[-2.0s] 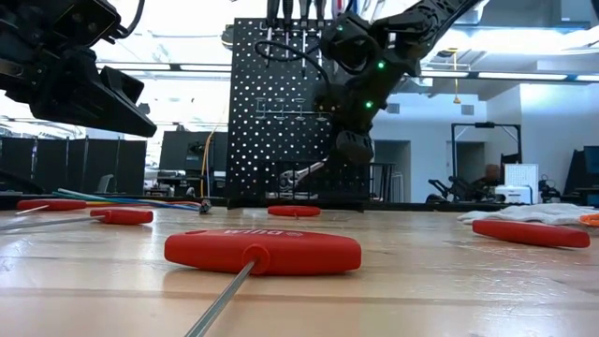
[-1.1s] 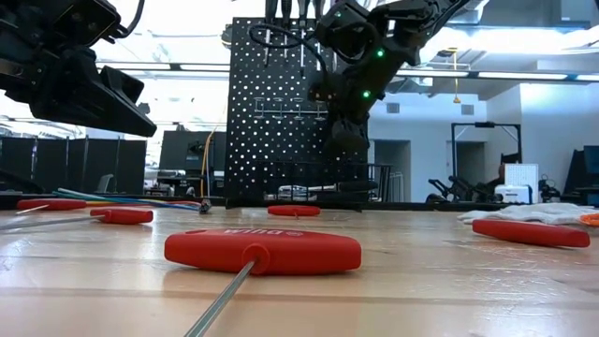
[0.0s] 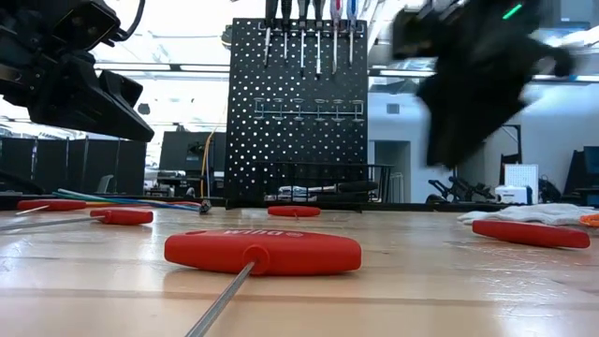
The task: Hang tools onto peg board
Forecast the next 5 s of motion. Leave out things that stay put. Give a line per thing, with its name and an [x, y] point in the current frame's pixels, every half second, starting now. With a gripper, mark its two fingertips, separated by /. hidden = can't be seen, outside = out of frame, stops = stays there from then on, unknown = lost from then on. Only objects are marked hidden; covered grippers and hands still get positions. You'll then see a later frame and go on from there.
red T-handle hex key: [530, 232] [507, 231] [399, 225] [324, 217] [324, 217] [324, 217] [323, 217] [318, 217] [313, 217] [307, 216] [302, 215]
right gripper: [449, 168]/[431, 163] [557, 216]/[542, 211] [418, 220]/[411, 217] [360, 202]/[353, 199] [368, 208]/[361, 205] [376, 214]/[369, 211] [383, 219]/[375, 217] [383, 221]/[376, 219] [378, 220]/[370, 218] [349, 209]/[341, 206] [319, 197]/[312, 193]

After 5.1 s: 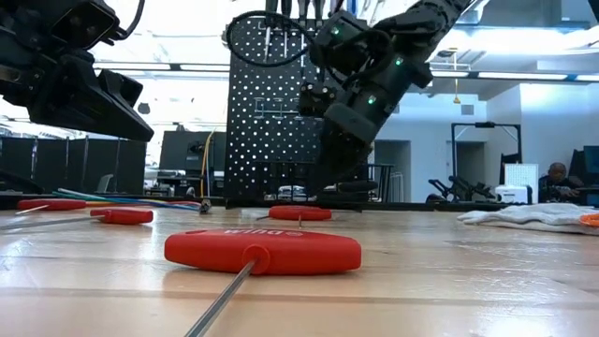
red T-handle hex key: [300, 215] [298, 215] [291, 190] [254, 191] [211, 201] [202, 203] stops
red T-handle hex key: [290, 213] [290, 213] [290, 213] [290, 213] [290, 213] [290, 213] [290, 213] [290, 213] [282, 212] [275, 195] [269, 183]
left gripper: [151, 137]/[146, 130] [151, 137]/[146, 131] [158, 126]/[153, 120] [192, 98]/[191, 104] [232, 68]/[235, 88] [230, 97]/[233, 108] [219, 142]/[218, 138] [216, 151]/[215, 144] [218, 150]/[217, 143] [226, 164]/[229, 156] [246, 186]/[256, 167]
right gripper: [314, 195]/[306, 191] [310, 217]/[302, 214] [311, 192]/[303, 187] [304, 146]/[296, 141] [294, 98]/[286, 93] [295, 133]/[288, 128] [299, 189]/[292, 184] [304, 213]/[297, 209] [300, 217]/[292, 213] [297, 198]/[291, 192] [289, 186]/[283, 178]

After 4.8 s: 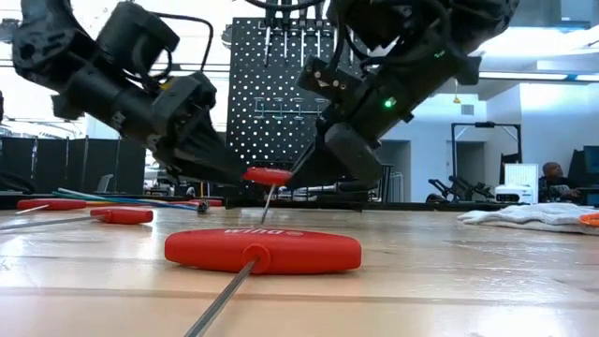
red T-handle hex key: [271, 185] [266, 180] [269, 174] [274, 166] [276, 149] [272, 134] [277, 121] [295, 97] [325, 59] [352, 51] [357, 69]
left gripper: [240, 183]/[247, 171] [256, 191]/[271, 161] [266, 176]/[275, 166] [270, 165]/[278, 156] [272, 153]/[277, 143] [269, 140]/[271, 132] [266, 136]/[268, 127] [266, 138]/[266, 127] [266, 139]/[264, 126] [265, 139]/[260, 126] [264, 142]/[259, 128]
right gripper: [291, 188]/[285, 180] [285, 183]/[280, 175] [285, 183]/[281, 174] [306, 194]/[299, 187] [307, 176]/[301, 166] [291, 132]/[281, 113] [291, 103]/[278, 83] [305, 81]/[296, 67] [330, 45]/[325, 37] [356, 39]/[352, 32] [360, 59]/[356, 52]

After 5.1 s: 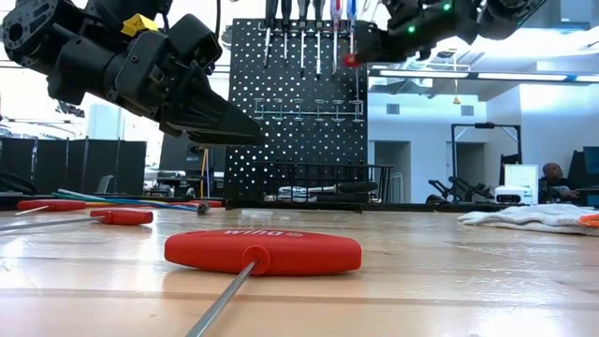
red T-handle hex key: [358, 73] [360, 90] [356, 94] [357, 107] stops
red T-handle hex key: [256, 262] [256, 262] [256, 262] [256, 262] [256, 262] [256, 262] [254, 262] [249, 263] [265, 256] [271, 217] [268, 181]
left gripper: [264, 142]/[259, 128] [264, 142]/[259, 128] [264, 142]/[259, 128] [260, 134]/[254, 123] [167, 141]/[208, 135] [97, 158]/[181, 154] [141, 215]/[230, 198] [229, 264]/[279, 235] [253, 261]/[291, 231] [268, 216]/[283, 197] [264, 179]/[275, 161]
right gripper: [360, 64]/[357, 56] [363, 80]/[358, 72] [360, 82]/[354, 75] [363, 57]/[355, 50] [359, 75]/[372, 43] [348, 95]/[377, 46] [317, 112]/[341, 65] [323, 92]/[354, 16] [332, 98]/[356, 35] [325, 140]/[321, 121] [304, 136]/[298, 119]

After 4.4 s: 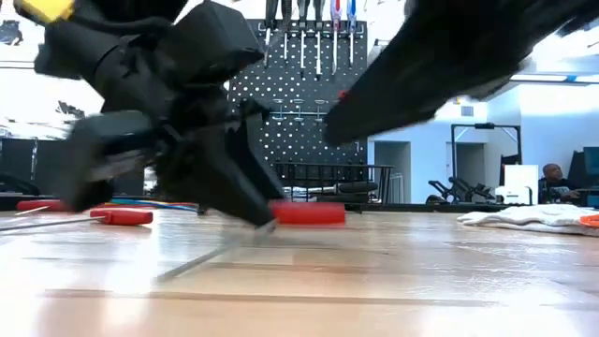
red T-handle hex key: [271, 224] [268, 188] [265, 153] [286, 114] [343, 67] [340, 61] [338, 55] [339, 55] [342, 73] [340, 93] [338, 104]
left gripper: [269, 223]/[285, 204] [265, 186]/[277, 168] [261, 150]/[269, 132] [246, 138]/[253, 119] [214, 164]/[224, 141] [220, 165]/[226, 144] [223, 167]/[228, 147] [223, 168]/[227, 148] [223, 169]/[227, 149] [222, 170]/[227, 151] [166, 175]/[183, 163]
right gripper: [329, 141]/[326, 122] [309, 137]/[303, 119] [288, 132]/[280, 117] [296, 110]/[288, 97] [348, 61]/[343, 51] [343, 55]/[338, 46] [339, 48]/[334, 41] [340, 48]/[335, 41] [343, 66]/[338, 59] [341, 72]/[342, 62] [334, 72]/[335, 60]

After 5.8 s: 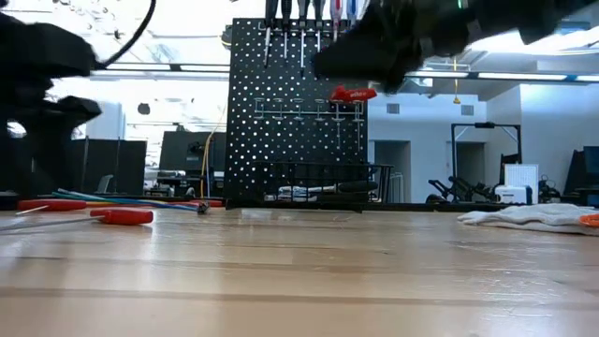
red T-handle hex key: [103, 219] [110, 218] [118, 216] [137, 196] [195, 107] [192, 92] [83, 204] [76, 230] [75, 235] [112, 233] [157, 231]
left gripper: [19, 187]/[67, 192] [55, 197]/[93, 196] [92, 206]/[120, 200] [134, 195]/[150, 184] [189, 114]/[197, 100] [218, 83]/[224, 68] [196, 83]/[209, 77] [56, 135]/[115, 134] [39, 192]/[104, 173] [38, 173]/[98, 151] [32, 134]/[88, 114]
right gripper: [317, 75]/[312, 62] [300, 74]/[294, 59] [282, 73]/[276, 56] [268, 82]/[262, 63] [268, 116]/[256, 90] [255, 91]/[238, 55] [251, 90]/[236, 60] [248, 95]/[237, 60] [162, 166]/[140, 148] [171, 206]/[153, 194] [209, 233]/[199, 223]

